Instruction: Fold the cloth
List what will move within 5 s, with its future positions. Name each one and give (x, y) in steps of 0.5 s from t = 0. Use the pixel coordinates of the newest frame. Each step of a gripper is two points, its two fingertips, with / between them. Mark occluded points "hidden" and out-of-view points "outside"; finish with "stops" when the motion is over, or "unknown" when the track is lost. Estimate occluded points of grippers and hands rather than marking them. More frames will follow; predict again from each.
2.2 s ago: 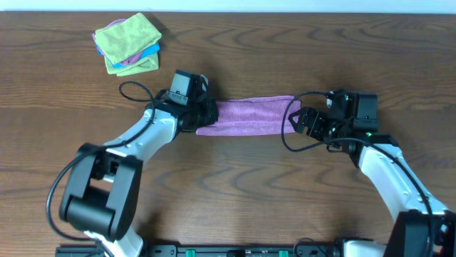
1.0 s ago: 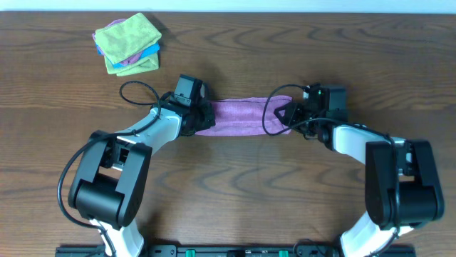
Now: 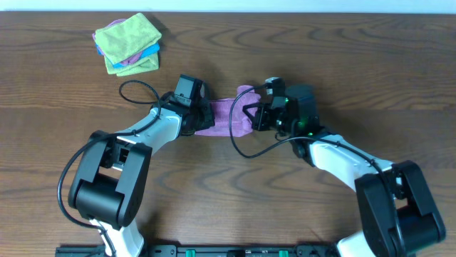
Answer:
purple cloth: (229, 114) (224, 113) (220, 112) (218, 113) (217, 114) stops
robot's left gripper: (208, 119)/(208, 119) (208, 116)/(209, 116) (194, 101)/(194, 101) (178, 94)/(178, 94) (170, 93)/(170, 93) (166, 93)/(167, 92) (165, 96)/(166, 96) (169, 115)/(181, 110) (181, 130)/(191, 122) (191, 136)/(212, 117) (195, 144)/(211, 122)
robot's right gripper: (243, 109)/(243, 109) (229, 100)/(229, 100) (221, 106)/(221, 106) (215, 107)/(215, 107) (207, 113)/(211, 112) (193, 112)/(202, 111) (198, 108)/(206, 107) (258, 104)/(282, 103) (315, 145)/(345, 136) (312, 163)/(343, 154) (312, 163)/(343, 154)

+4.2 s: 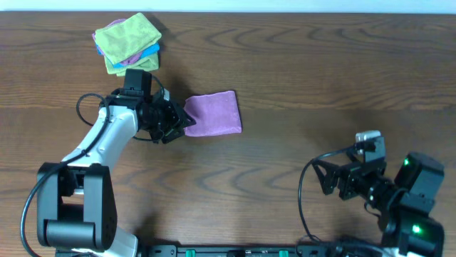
purple cloth: (212, 114) (213, 113) (214, 112) (220, 106) (229, 98) (236, 94) (192, 19) (147, 1) (144, 9) (138, 15) (133, 21)
robot's left gripper: (184, 132)/(195, 122) (193, 143)/(212, 122) (195, 143)/(209, 120) (205, 125)/(216, 107) (215, 111)/(215, 111) (222, 97)/(222, 96) (178, 8)/(178, 7) outside outside (127, 16)/(127, 16) (120, 29)/(121, 29)

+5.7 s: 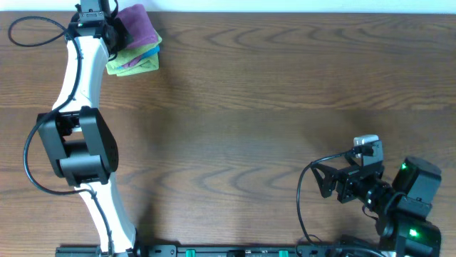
robot's left gripper: (114, 42)/(116, 41) (103, 51)/(123, 40) (95, 55)/(123, 39) (95, 30)/(110, 21) (110, 3)/(111, 2) (125, 27)/(125, 27) (125, 32)/(126, 31) (125, 24)/(126, 23) (102, 9)/outside outside (92, 60)/(123, 40)

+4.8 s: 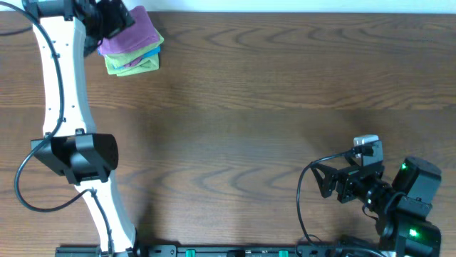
robot's left gripper: (97, 48)/(128, 28) (96, 61)/(128, 41) (95, 110)/(127, 91) (101, 162)/(133, 147) (105, 180)/(140, 171) (108, 189)/(143, 182) (113, 187)/(148, 184) stops
robot's right gripper: (312, 163)/(343, 154) (312, 164)/(343, 154) (312, 164)/(343, 154) (312, 164)/(343, 154) (312, 164)/(343, 154) (312, 164)/(343, 154) (312, 164)/(343, 154) (311, 165)/(342, 155) (312, 173)/(349, 163) (321, 176)/(359, 174) (322, 176)/(359, 178)

